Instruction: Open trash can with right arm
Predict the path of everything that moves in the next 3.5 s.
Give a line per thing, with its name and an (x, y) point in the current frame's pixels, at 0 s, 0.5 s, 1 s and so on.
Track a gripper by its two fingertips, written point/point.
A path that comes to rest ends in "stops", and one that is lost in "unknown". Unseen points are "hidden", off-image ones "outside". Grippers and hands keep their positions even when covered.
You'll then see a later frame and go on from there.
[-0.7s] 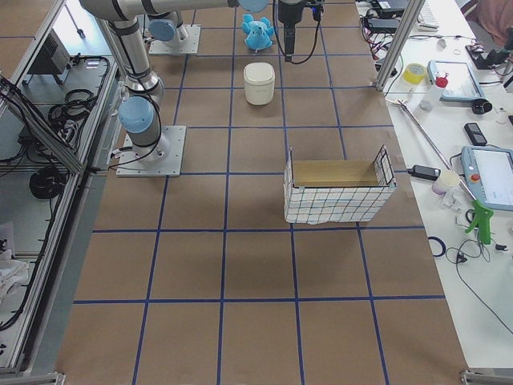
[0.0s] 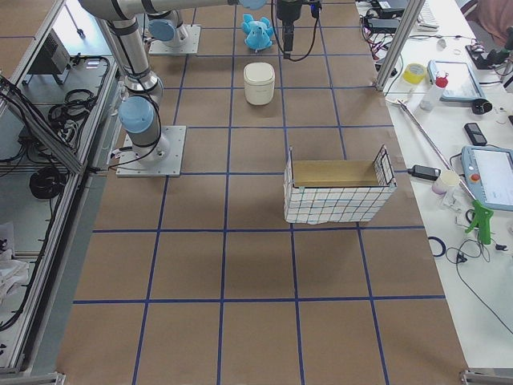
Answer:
cream trash can lid: (259, 72) (259, 72) (259, 72) (259, 72) (259, 72) (259, 71) (259, 63) (259, 59)
black robot gripper: (287, 59)/(287, 59) (277, 64)/(277, 63) (267, 68)/(267, 67) (259, 73)/(259, 72) (258, 76)/(258, 75) (259, 73)/(259, 72) (266, 57)/(266, 57) (270, 49)/(270, 48)

